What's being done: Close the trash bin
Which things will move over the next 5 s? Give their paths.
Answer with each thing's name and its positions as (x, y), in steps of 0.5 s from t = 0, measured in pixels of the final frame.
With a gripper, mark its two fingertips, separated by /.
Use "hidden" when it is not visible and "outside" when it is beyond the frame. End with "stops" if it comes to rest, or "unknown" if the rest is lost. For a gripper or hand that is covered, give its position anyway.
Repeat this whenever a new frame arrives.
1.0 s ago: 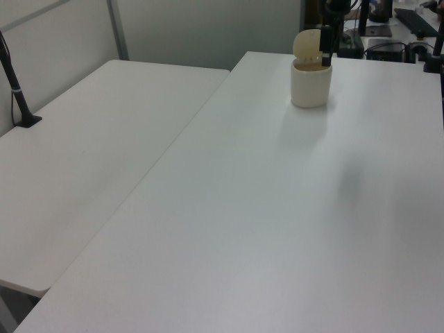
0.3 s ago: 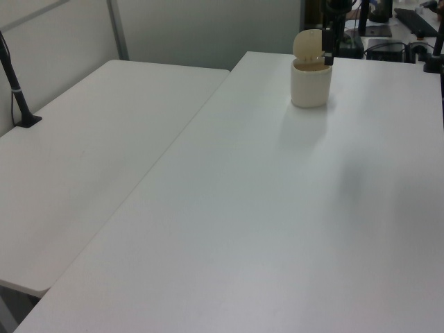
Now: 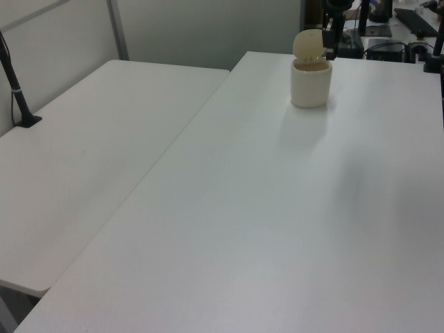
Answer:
cream trash bin lid: (310, 44) (310, 44) (310, 44) (310, 44) (311, 49) (312, 64) stops
gripper: (333, 57)/(331, 60) (328, 31)/(328, 31) (323, 15)/(323, 15) (324, 18)/(323, 18) (314, 35)/(314, 35) (313, 63)/(313, 63) (313, 63)/(313, 63) (314, 61)/(313, 61) (313, 62)/(313, 62) (312, 65)/(312, 65) (314, 54)/(312, 55)

